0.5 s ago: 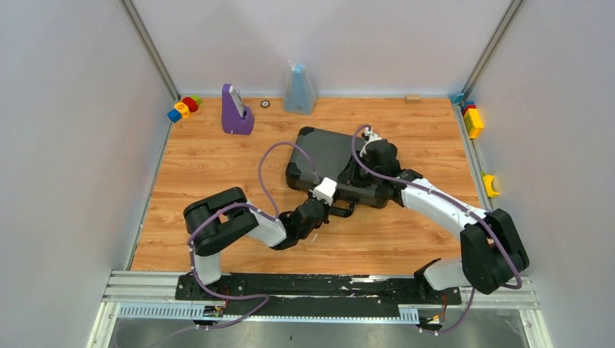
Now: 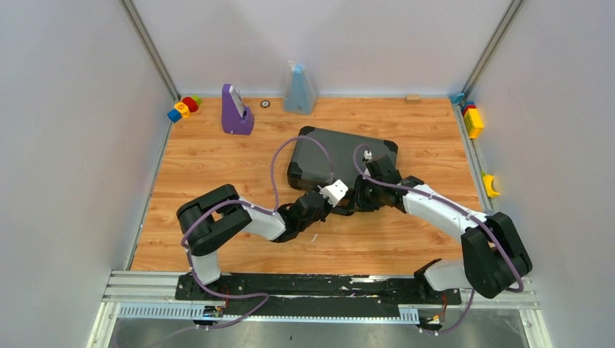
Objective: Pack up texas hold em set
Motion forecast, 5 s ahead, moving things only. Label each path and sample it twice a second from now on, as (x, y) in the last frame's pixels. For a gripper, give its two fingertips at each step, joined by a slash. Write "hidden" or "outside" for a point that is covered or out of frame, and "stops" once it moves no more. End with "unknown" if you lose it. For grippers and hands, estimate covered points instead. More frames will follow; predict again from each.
robot's left gripper: (332, 199)/(332, 199) (328, 205)/(328, 205) (333, 203)/(333, 203) (343, 200)/(343, 200) (341, 203)/(341, 203) (334, 203)/(334, 203) (335, 201)/(335, 201) (336, 200)/(336, 200) (290, 156)/(313, 177) (206, 165)/(237, 163) (195, 174)/(221, 170)
robot's right gripper: (347, 208)/(348, 209) (365, 186)/(365, 186) (373, 179)/(373, 179) (374, 179)/(374, 179) (375, 179)/(375, 179) (376, 178)/(376, 178) (376, 179)/(376, 179) (385, 178)/(385, 178) (391, 171)/(413, 178) (405, 170)/(432, 176) (413, 177)/(438, 186)

